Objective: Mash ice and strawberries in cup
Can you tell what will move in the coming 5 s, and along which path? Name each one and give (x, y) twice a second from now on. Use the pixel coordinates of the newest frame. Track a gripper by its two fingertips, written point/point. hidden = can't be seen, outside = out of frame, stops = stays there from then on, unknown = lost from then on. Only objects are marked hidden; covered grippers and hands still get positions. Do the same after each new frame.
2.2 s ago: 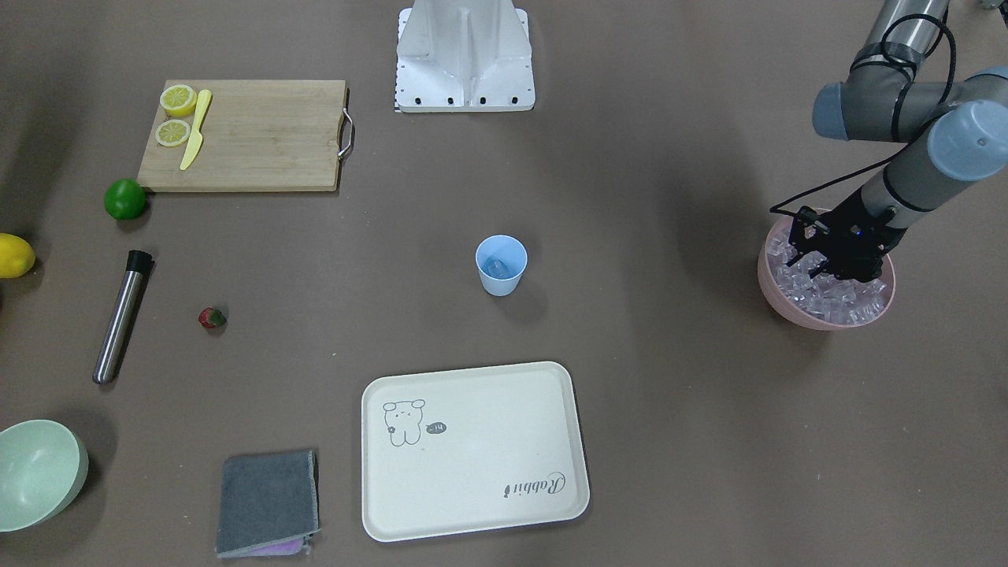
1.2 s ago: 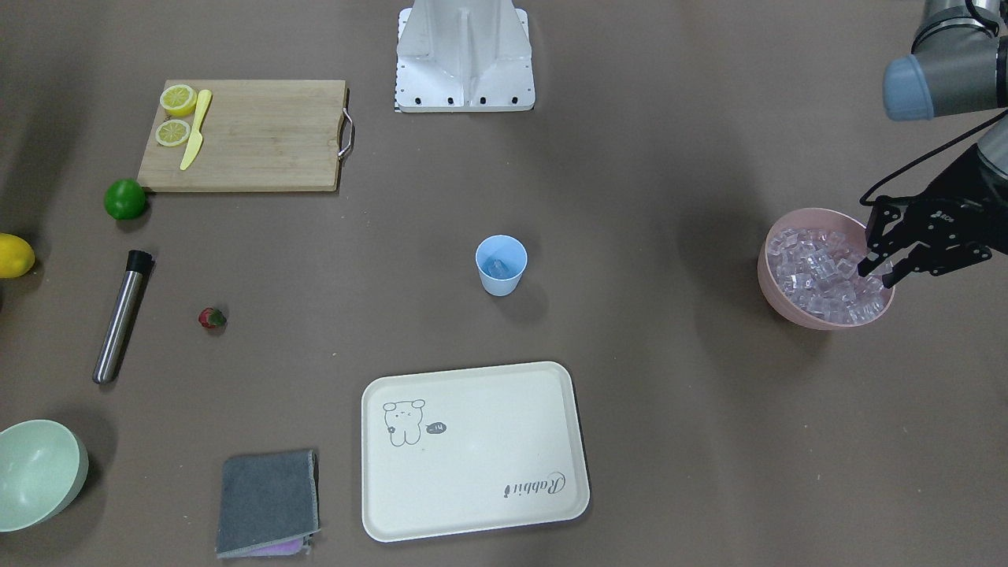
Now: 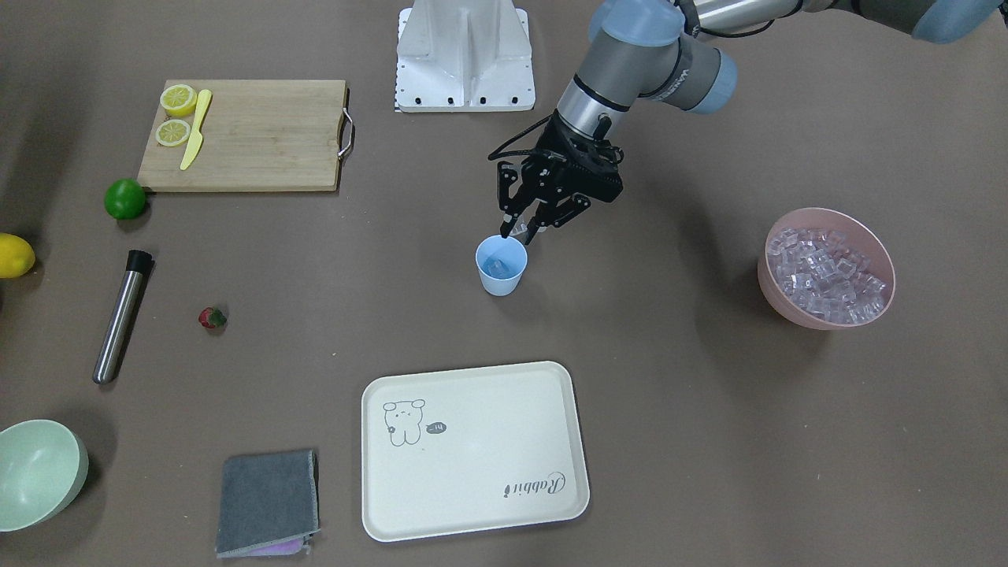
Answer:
clear ice cube: (518, 233) (510, 240) (502, 248) (500, 256) (499, 264) stops
robot's left gripper: (525, 242)/(507, 236) (512, 251)/(493, 246) (509, 253)/(491, 248) (517, 259)/(484, 250) (528, 263)/(483, 251) (594, 260)/(531, 243) (742, 261)/(675, 247) (842, 254)/(773, 241) (854, 254)/(786, 242) stops
robot's right gripper: outside outside outside outside outside outside outside (114, 284)/(45, 307) (200, 289)/(139, 310) (228, 304)/(170, 324) (232, 307)/(177, 325)

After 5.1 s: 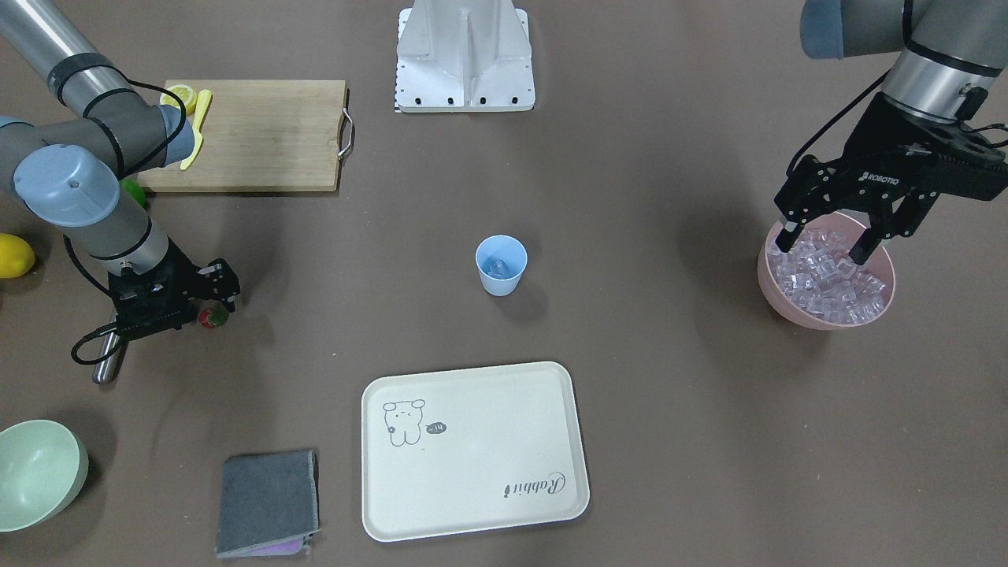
strawberry: (211, 318) (211, 322) (273, 312) (376, 281) (466, 254) (488, 250) (498, 253) (495, 263) stops
robot's left gripper: (852, 260)/(783, 248) (852, 260)/(783, 248) (853, 262)/(785, 251) (857, 280)/(791, 271) (871, 282)/(804, 274) (875, 283)/(808, 276) (877, 284)/(810, 277) (876, 285)/(810, 279) (871, 287)/(804, 279) (866, 286)/(798, 277) (860, 288)/(791, 278)
robot's right gripper: (231, 309)/(179, 325) (221, 321)/(200, 328) (249, 343)/(226, 351) (408, 294)/(386, 303) (478, 249)/(459, 259) (499, 242)/(480, 251) (511, 249)/(492, 258) (522, 243)/(479, 262) (413, 267)/(351, 288) (169, 316)/(92, 324) (102, 332)/(31, 338)

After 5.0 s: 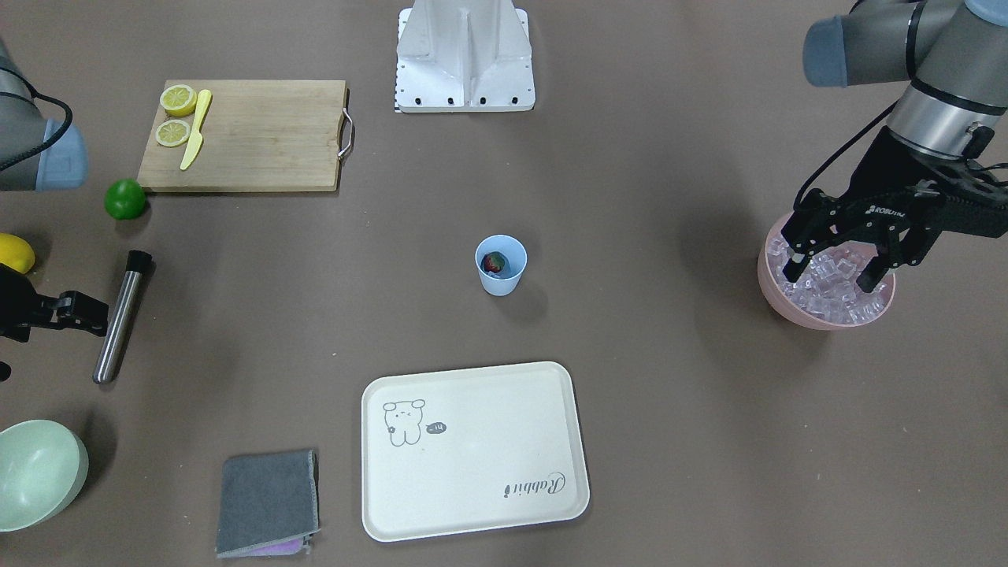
steel muddler with black tip: (123, 317) (123, 317) (123, 317) (121, 317) (120, 317) (115, 328) (115, 353) (156, 357) (252, 320) (348, 282) (428, 255)
robot's left gripper: (860, 287)/(791, 277) (857, 288)/(788, 278) (856, 291)/(785, 278) (856, 293)/(784, 279) (856, 293)/(784, 279) (857, 293)/(784, 278) (866, 293)/(793, 279) (876, 296)/(804, 285) (916, 273)/(851, 270) (997, 229)/(940, 238) outside/(971, 223)
robot's right gripper: (102, 330)/(31, 335) (117, 351)/(55, 354) (129, 348)/(68, 350) (139, 345)/(79, 348) (136, 346)/(90, 348) (128, 355)/(109, 356) (117, 392)/(95, 395) (136, 396)/(111, 404) (210, 359)/(184, 373) (356, 303)/(336, 320) (450, 245)/(433, 263)

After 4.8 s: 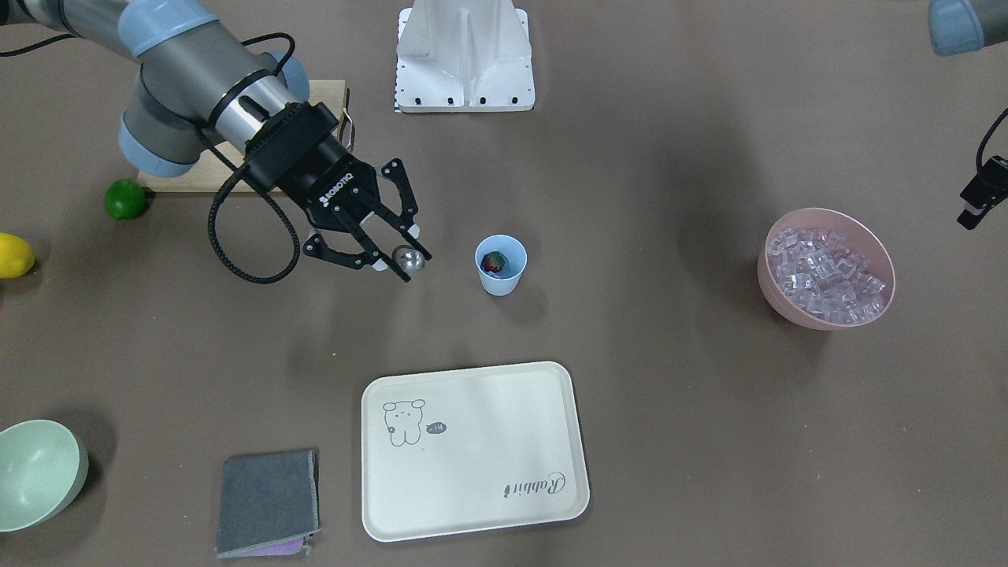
steel muddler with black tip: (409, 258) (461, 250) (509, 242) (510, 238) (511, 233) (508, 234) stops
robot's right gripper: (426, 264)/(409, 282) (478, 220)/(461, 239) (525, 242)/(509, 260) (528, 236)/(512, 253) (526, 230)/(510, 246) (529, 224)/(514, 240) (518, 233)/(503, 247) (512, 235)/(497, 249) (518, 231)/(503, 245) (523, 233)/(506, 248) (521, 240)/(505, 255)

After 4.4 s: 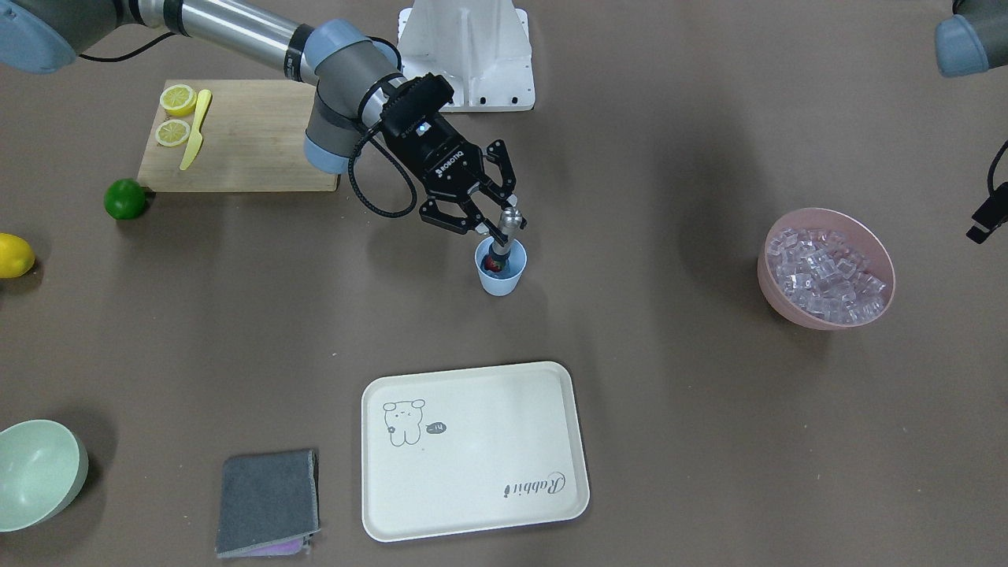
steel muddler with black tip: (506, 235) (505, 240) (503, 246) (502, 252) (503, 249) (504, 246) (448, 289) (338, 367) (251, 352) (164, 337) (114, 321)
robot's left gripper: outside/(976, 238) outside/(975, 242) outside/(975, 244) outside/(975, 248) outside/(975, 248) outside/(975, 248) outside/(974, 248) outside/(968, 248) outside/(957, 247) outside/(947, 251) outside/(940, 267)
robot's right gripper: (522, 233)/(506, 247) (522, 238)/(505, 253) (518, 252)/(501, 266) (518, 254)/(502, 267) (517, 256)/(501, 268) (521, 249)/(504, 263) (503, 260)/(482, 276) (320, 401)/(295, 412) (88, 424)/(66, 427) (84, 375)/(65, 374) (139, 346)/(120, 348)

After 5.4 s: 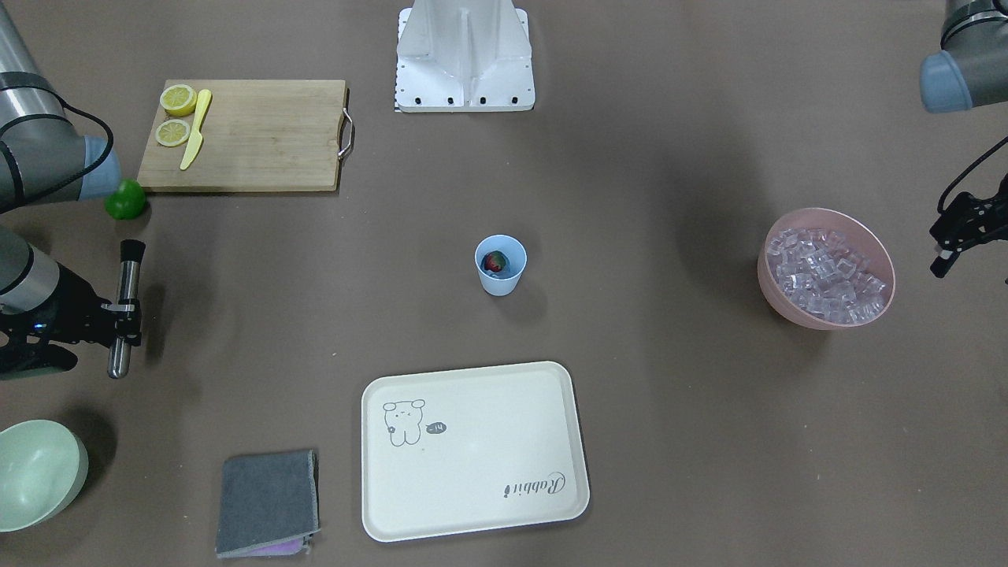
robot's left gripper: outside/(939, 275) (1006, 292)/(935, 278) (1005, 292)/(934, 278) (1004, 296)/(931, 278) outside/(936, 279) outside/(953, 293) outside outside outside stops
robot's right gripper: (135, 341)/(116, 344) (136, 344)/(117, 346) (143, 341)/(103, 345) (86, 337)/(24, 343) outside outside outside outside outside outside outside

